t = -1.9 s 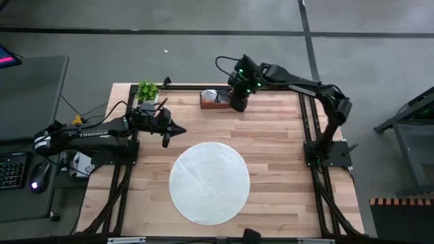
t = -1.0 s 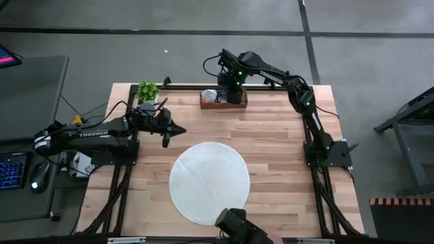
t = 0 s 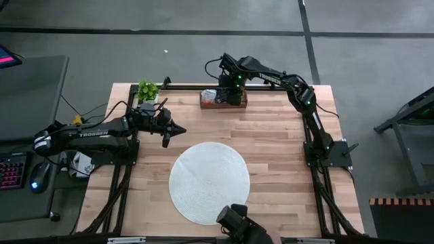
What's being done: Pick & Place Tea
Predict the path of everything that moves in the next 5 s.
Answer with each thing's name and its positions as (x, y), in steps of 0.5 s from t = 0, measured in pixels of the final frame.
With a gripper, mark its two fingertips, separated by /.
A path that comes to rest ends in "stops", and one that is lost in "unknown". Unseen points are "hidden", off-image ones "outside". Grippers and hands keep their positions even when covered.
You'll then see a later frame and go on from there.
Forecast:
dark tea bag packet: (223, 96) (223, 97) (221, 110) (220, 119) stops
robot's left gripper: (186, 131)/(186, 131) (186, 131)/(186, 131) (186, 131)/(186, 131) (186, 131)/(186, 131) (186, 131)/(186, 131) (187, 126)/(187, 126) (187, 125)/(187, 125) (187, 124)/(187, 124) (187, 124)/(187, 124) (188, 119)/(188, 120) (201, 119)/(202, 124)
robot's right gripper: (229, 96)/(229, 96) (232, 95)/(232, 95) (231, 91)/(231, 91) (223, 103)/(223, 103) (223, 115)/(223, 115) (222, 116)/(222, 116) (227, 106)/(227, 106) (233, 93)/(233, 93) (236, 93)/(236, 93) (236, 86)/(236, 86) (243, 87)/(243, 87)

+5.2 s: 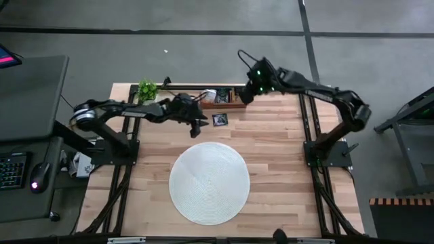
dark tea bag packet: (220, 119) (220, 119) (220, 119) (220, 119) (220, 119) (220, 119) (220, 118) (220, 117) hidden (223, 113) (225, 92)
robot's left gripper: (207, 119)/(208, 124) (216, 120)/(217, 123) (217, 122)/(218, 125) (217, 122)/(218, 125) (217, 122)/(218, 125) (217, 122)/(218, 125) (217, 122)/(218, 125) (216, 122)/(217, 125) (216, 125)/(217, 128) (214, 117)/(214, 120) (204, 103)/(205, 106)
robot's right gripper: (245, 90)/(245, 90) (239, 107)/(239, 107) (234, 112)/(234, 112) (234, 113)/(235, 113) (225, 118)/(231, 119) (223, 120)/(230, 121) (217, 118)/(224, 120) (220, 118)/(221, 118) (222, 116)/(222, 116) (226, 113)/(226, 113) (230, 92)/(230, 92)

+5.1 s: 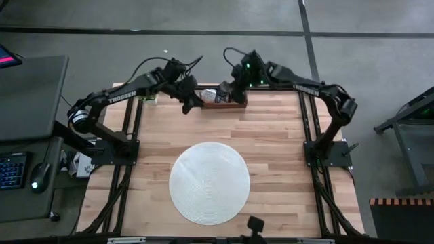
dark tea bag packet: (226, 87) (225, 91) (225, 93) (224, 95) stops
robot's left gripper: (203, 102)/(204, 105) (200, 98)/(200, 100) (189, 86)/(190, 88) (186, 82)/(186, 85) (186, 83)/(186, 85) (186, 83)/(186, 85) (186, 83)/(186, 85) (186, 82)/(186, 85) (186, 83)/(186, 86) stops
robot's right gripper: (230, 86)/(230, 86) (225, 88)/(225, 88) (226, 92)/(226, 92) (225, 98)/(225, 98) (226, 99)/(226, 98) (223, 95)/(223, 92) (218, 92)/(219, 87) (206, 95)/(206, 95) (208, 101)/(208, 101) (212, 100)/(212, 100) (207, 89)/(207, 89)

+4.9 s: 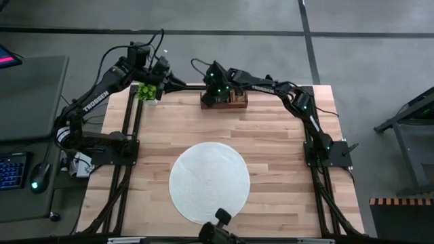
robot's left gripper: (185, 85)/(185, 88) (184, 87)/(184, 90) (184, 87)/(184, 90) (184, 88)/(183, 91) (184, 88)/(183, 91) (178, 86)/(177, 89) (159, 99)/(159, 102) (157, 101)/(157, 104) stops
robot's right gripper: (207, 93)/(207, 93) (209, 89)/(209, 89) (210, 95)/(210, 95) (211, 89)/(211, 89) (208, 101)/(208, 101) (208, 121)/(208, 121) (231, 103)/(231, 103) (257, 103)/(257, 103) (269, 105)/(269, 105) (290, 104)/(290, 104) (283, 110)/(283, 110)

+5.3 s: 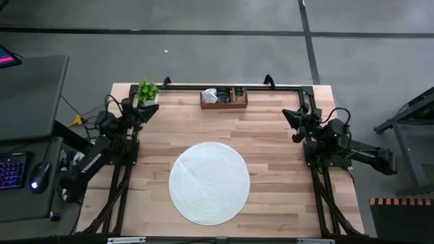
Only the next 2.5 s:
robot's left gripper: (159, 105)/(159, 107) (171, 122)/(171, 123) (174, 128)/(175, 130) stops
robot's right gripper: (282, 110)/(282, 110) (276, 117)/(276, 117) (275, 120)/(275, 120) stops

